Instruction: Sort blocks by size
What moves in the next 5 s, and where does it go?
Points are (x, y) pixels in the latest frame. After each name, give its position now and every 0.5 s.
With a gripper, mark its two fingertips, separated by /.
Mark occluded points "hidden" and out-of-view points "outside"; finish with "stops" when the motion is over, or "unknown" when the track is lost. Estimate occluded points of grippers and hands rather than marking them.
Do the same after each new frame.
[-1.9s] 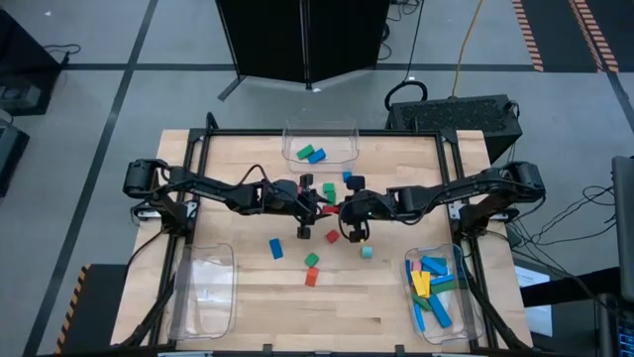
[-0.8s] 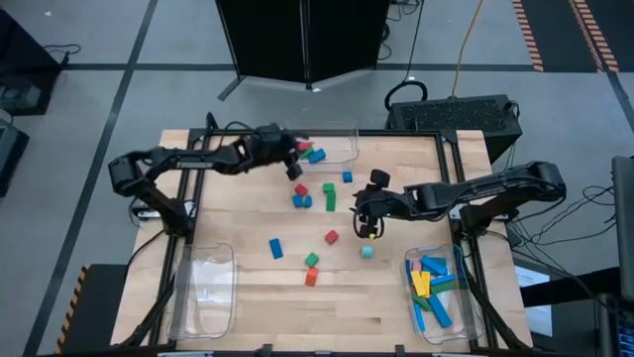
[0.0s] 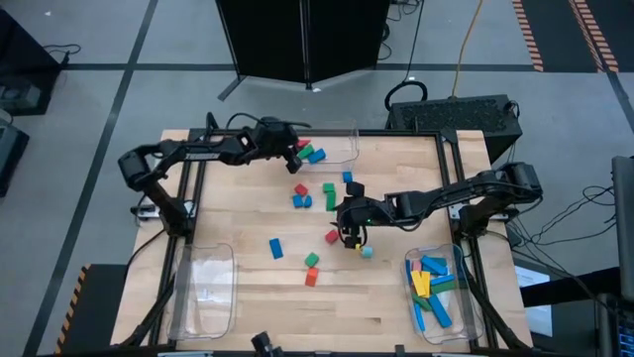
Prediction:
long red block: (301, 144) hidden hidden hidden (298, 164) stops
robot's left gripper: (300, 142)/(304, 148) (300, 138)/(306, 146) (301, 135)/(309, 146) (297, 145)/(303, 157) (296, 145)/(302, 158) (295, 146)/(302, 158) (297, 147)/(304, 160) (297, 148)/(303, 160) (297, 148)/(303, 160) (297, 148)/(304, 161) (306, 167)/(307, 181)
robot's right gripper: (331, 221)/(332, 209) (331, 216)/(333, 205) (330, 205)/(335, 196) (326, 199)/(333, 193) (329, 197)/(337, 190) (342, 210)/(349, 202) (347, 214)/(346, 201) (346, 214)/(345, 200) (349, 212)/(348, 198) (347, 213)/(347, 203) (341, 208)/(341, 201)

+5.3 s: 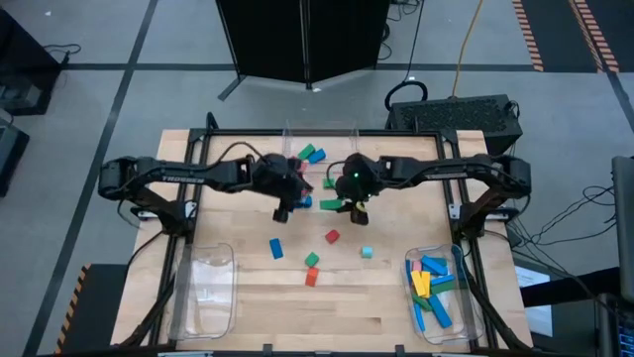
long green block: (331, 204) (328, 207) (326, 210) (324, 209) (324, 204) (324, 198) (315, 171) (302, 142) (300, 139) hidden hidden
robot's left gripper: (314, 188)/(310, 204) (323, 206)/(316, 220) (325, 207)/(322, 214) (327, 207)/(324, 214) (326, 210)/(325, 212) (325, 200)/(325, 202) (317, 172)/(317, 173) (300, 138)/(301, 140) (302, 138)/(303, 140) (302, 138)/(305, 145) (302, 138)/(306, 150)
robot's right gripper: (337, 210)/(337, 202) (332, 217)/(330, 210) (331, 218)/(329, 210) (330, 215)/(329, 208) (330, 214)/(329, 207) (326, 209)/(326, 199) (334, 204)/(336, 194) (343, 204)/(347, 193) (342, 207)/(345, 196) stops

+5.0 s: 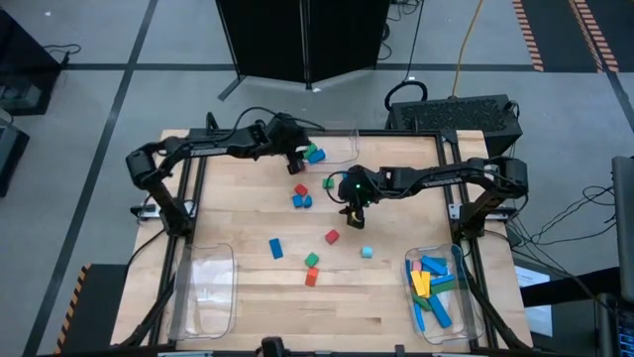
long blue block: (276, 248) (276, 248) (276, 248) (276, 248) (276, 248) hidden hidden hidden (305, 230) (311, 228) (313, 223)
robot's left gripper: (302, 138)/(306, 150) (298, 164)/(300, 177) (284, 214)/(280, 227) (280, 235)/(271, 246) (279, 238)/(269, 247) (284, 239)/(274, 249) (284, 238)/(280, 245) (291, 234)/(288, 242) (307, 228)/(304, 235) (314, 226)/(310, 233) (314, 223)/(311, 231)
robot's right gripper: (340, 211)/(341, 200) (338, 222)/(339, 210) (335, 227)/(335, 215) (335, 227)/(335, 215) (335, 227)/(335, 215) (335, 227)/(335, 215) (334, 227)/(334, 215) (328, 230)/(327, 217) (320, 235)/(318, 222) (315, 232)/(313, 222) (315, 228)/(315, 226)

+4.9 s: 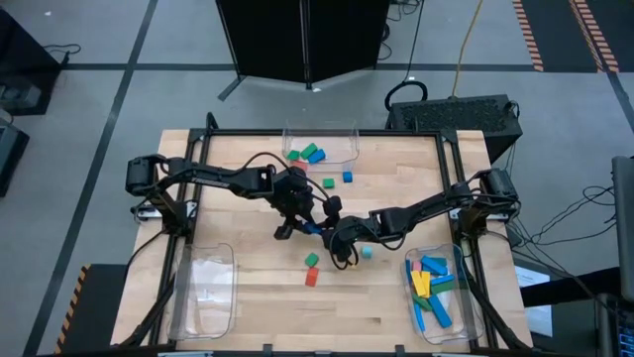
long blue block: (312, 228) (316, 202) (320, 175) (324, 148) (329, 145) (333, 159) hidden hidden hidden (335, 163) (335, 163)
small blue cube: hidden hidden hidden (297, 200) (297, 200) (297, 200) (297, 200) (297, 200) (297, 201) (292, 202) (277, 206)
robot's left gripper: (314, 225)/(311, 233) (310, 202)/(308, 212) (299, 189)/(298, 200) (296, 181)/(298, 191) (296, 186)/(298, 195) (296, 187)/(298, 197) (296, 187)/(298, 203) (297, 195)/(299, 211) (298, 197)/(300, 209) (292, 195)/(294, 205) (271, 204)/(274, 214)
robot's right gripper: (315, 229)/(315, 225) (317, 214)/(317, 212) (316, 182)/(317, 181) (327, 149)/(327, 148) (330, 146)/(331, 145) (327, 146)/(331, 141) (322, 154)/(328, 144) (315, 181)/(319, 170) (315, 191)/(319, 179) (325, 212)/(326, 199) (327, 225)/(327, 212)

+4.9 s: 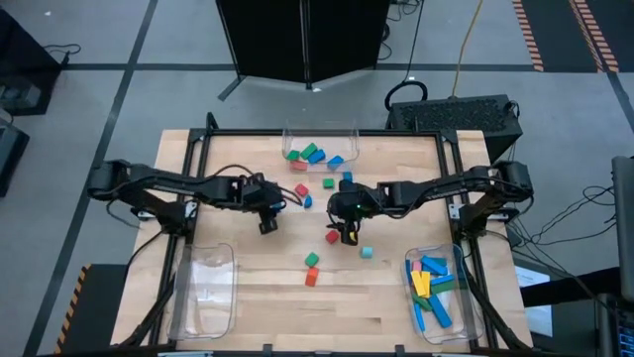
small blue cube: (277, 206) hidden hidden hidden hidden hidden hidden hidden (224, 272) stops
robot's left gripper: (277, 201)/(280, 211) (254, 213)/(257, 223) (226, 237)/(228, 247) (218, 254)/(219, 266) (218, 268)/(218, 280) (222, 271)/(222, 283) (222, 261)/(225, 279) (216, 263)/(218, 284) (228, 247)/(231, 267) (248, 212)/(254, 232) (285, 198)/(289, 218)
robot's right gripper: (327, 225)/(327, 212) (326, 225)/(327, 212) (327, 225)/(328, 212) (328, 227)/(328, 214) (332, 229)/(332, 216) (330, 229)/(330, 215) (330, 229)/(330, 215) (330, 229)/(330, 216) (330, 229)/(330, 216) (331, 217)/(333, 205) (344, 217)/(348, 205)

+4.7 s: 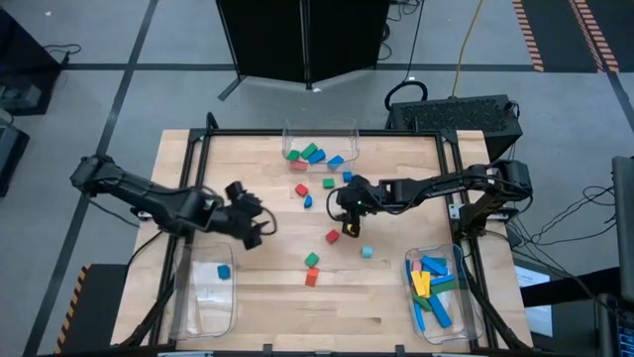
long green block: (292, 157) (292, 157) (292, 157) (301, 155) stops
small red cube: (301, 189) (301, 189) (301, 189) (301, 189) (301, 190) (301, 191) (295, 192) (263, 216) (238, 232) hidden hidden
clear plastic bin: (320, 146) (320, 146) (320, 146) (330, 146) stops
robot's left gripper: (262, 203)/(269, 222) (300, 194)/(301, 214) (303, 180)/(302, 198) (303, 180)/(301, 197) (303, 182)/(301, 198) (301, 189)/(301, 197) (293, 190)/(294, 198) (261, 214)/(262, 222) (220, 248)/(222, 257) (202, 262)/(204, 271) (200, 259)/(204, 269)
robot's right gripper: (335, 216)/(338, 204) (350, 216)/(354, 204) (360, 216)/(365, 204) (358, 218)/(362, 206) (358, 219)/(362, 207) (358, 219)/(362, 207) (358, 220)/(362, 208) stops

